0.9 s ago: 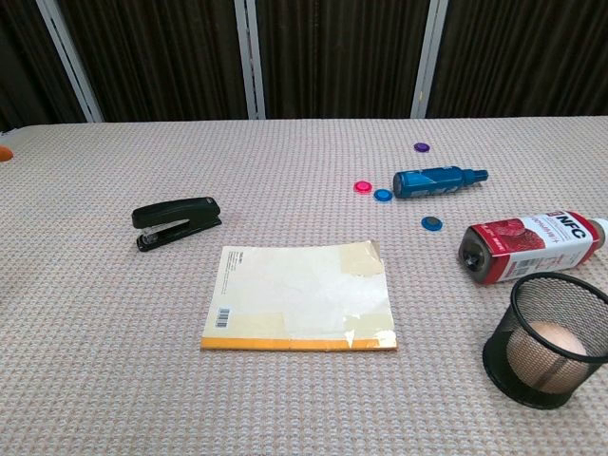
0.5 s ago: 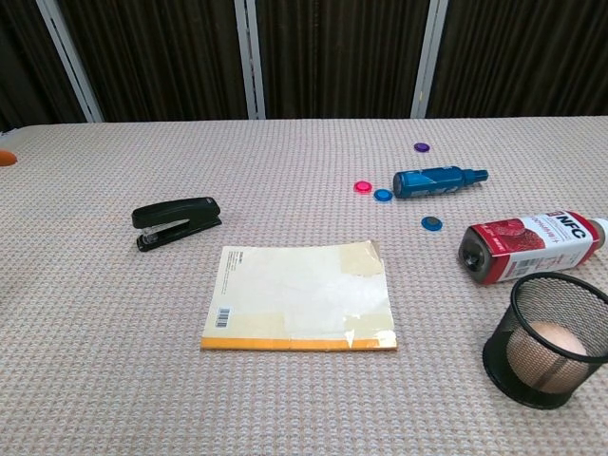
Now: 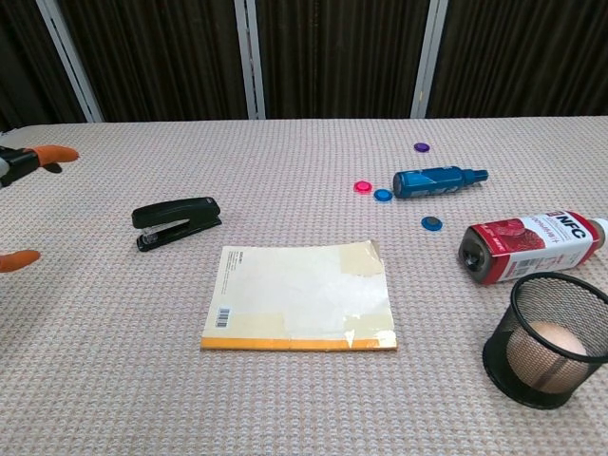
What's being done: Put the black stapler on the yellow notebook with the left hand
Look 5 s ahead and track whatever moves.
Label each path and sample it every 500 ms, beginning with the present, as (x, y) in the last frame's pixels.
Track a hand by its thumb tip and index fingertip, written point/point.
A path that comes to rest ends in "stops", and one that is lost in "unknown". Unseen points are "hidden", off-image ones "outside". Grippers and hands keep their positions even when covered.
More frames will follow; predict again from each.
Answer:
black stapler: (177, 222) (177, 222) (177, 222) (177, 222) (181, 212) (211, 213) (300, 231) (323, 260) (272, 257) (285, 288) (286, 290)
left robot hand: (39, 255)/(78, 155) (123, 236)/(148, 150) (157, 236)/(177, 163) (167, 247)/(176, 194) (175, 235)/(175, 193) (206, 232)/(202, 198) (290, 251)/(291, 211) (312, 280)/(315, 238) (262, 275)/(267, 237) (274, 307)/(310, 227) (157, 277)/(200, 172)

